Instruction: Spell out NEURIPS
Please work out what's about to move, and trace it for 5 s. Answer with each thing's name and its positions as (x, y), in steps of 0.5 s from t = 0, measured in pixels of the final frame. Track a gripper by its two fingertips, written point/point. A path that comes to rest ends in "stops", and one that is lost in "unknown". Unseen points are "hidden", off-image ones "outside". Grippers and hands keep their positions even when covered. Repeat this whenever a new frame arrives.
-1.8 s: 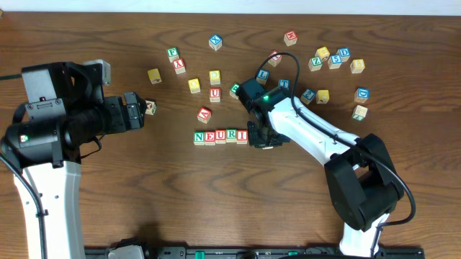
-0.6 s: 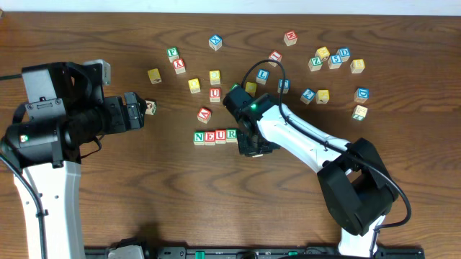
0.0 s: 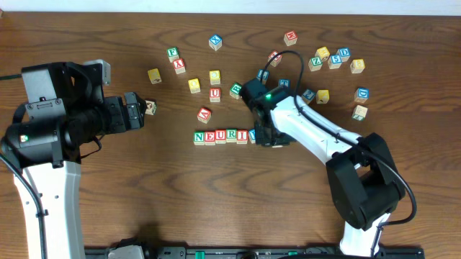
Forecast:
yellow S block: (277, 141) hidden hidden hidden hidden hidden hidden hidden hidden (269, 135) (269, 135)
robot's right gripper: (275, 141)/(281, 140) (272, 128)/(278, 127) (267, 131)/(273, 131) (267, 136)/(272, 135) (264, 136)/(270, 136) (266, 135)/(272, 134) (267, 134)/(273, 134) (265, 135)/(276, 134) (264, 134)/(276, 133) (264, 120)/(276, 119) (289, 118)/(292, 117)

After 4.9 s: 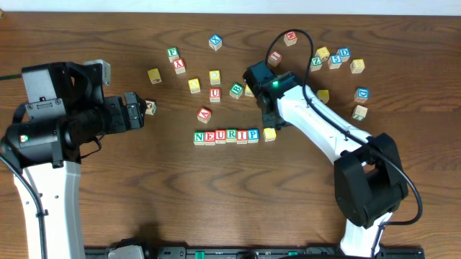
robot's right gripper: (286, 118)/(291, 118) (286, 122)/(286, 122) (282, 131)/(282, 131) (278, 133)/(278, 133) (274, 132)/(274, 132) (275, 128)/(275, 128) (271, 124)/(271, 124) (270, 125)/(270, 125) (266, 124)/(266, 124) stops

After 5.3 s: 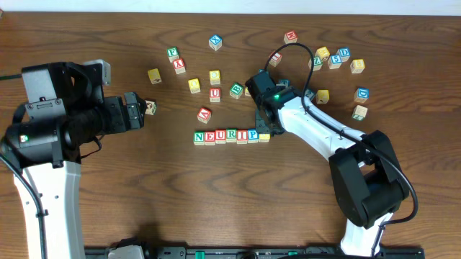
robot's right gripper: (274, 124)/(274, 124) (273, 131)/(273, 131) (270, 131)/(270, 131) (276, 128)/(276, 128) (266, 104)/(266, 104) (239, 104)/(239, 104) (229, 114)/(229, 114) (224, 125)/(224, 125) (229, 124)/(229, 124) (231, 126)/(231, 126) (232, 127)/(232, 127)

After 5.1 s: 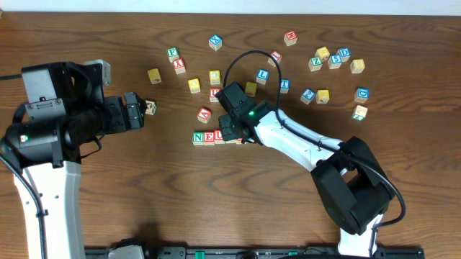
robot's right gripper: (232, 127)/(232, 127) (232, 127)/(232, 127) (232, 127)/(232, 127) (232, 128)/(232, 128) (230, 116)/(230, 116) (228, 119)/(228, 119) (227, 117)/(227, 117) (223, 113)/(223, 113) (213, 121)/(213, 121) (217, 121)/(217, 121) (219, 123)/(219, 123)

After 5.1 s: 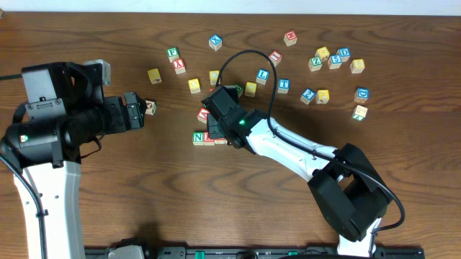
robot's right gripper: (219, 123)/(219, 123) (216, 125)/(216, 125) (218, 124)/(218, 124) (219, 125)/(219, 125) (217, 125)/(217, 125) (216, 124)/(216, 124) (219, 126)/(219, 126) (220, 127)/(220, 127) (221, 128)/(221, 128) (221, 129)/(221, 129) (223, 105)/(223, 105)

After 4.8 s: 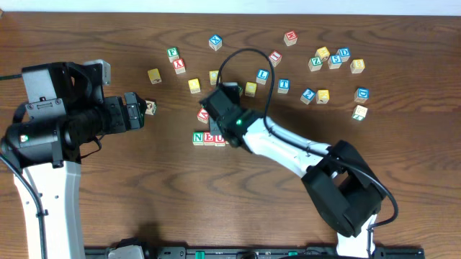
robot's right gripper: (224, 117)/(224, 117) (219, 135)/(219, 135) (217, 146)/(217, 146) (219, 148)/(219, 148) (217, 147)/(217, 147) (215, 153)/(215, 153) (223, 151)/(223, 151) (223, 147)/(223, 147) stops

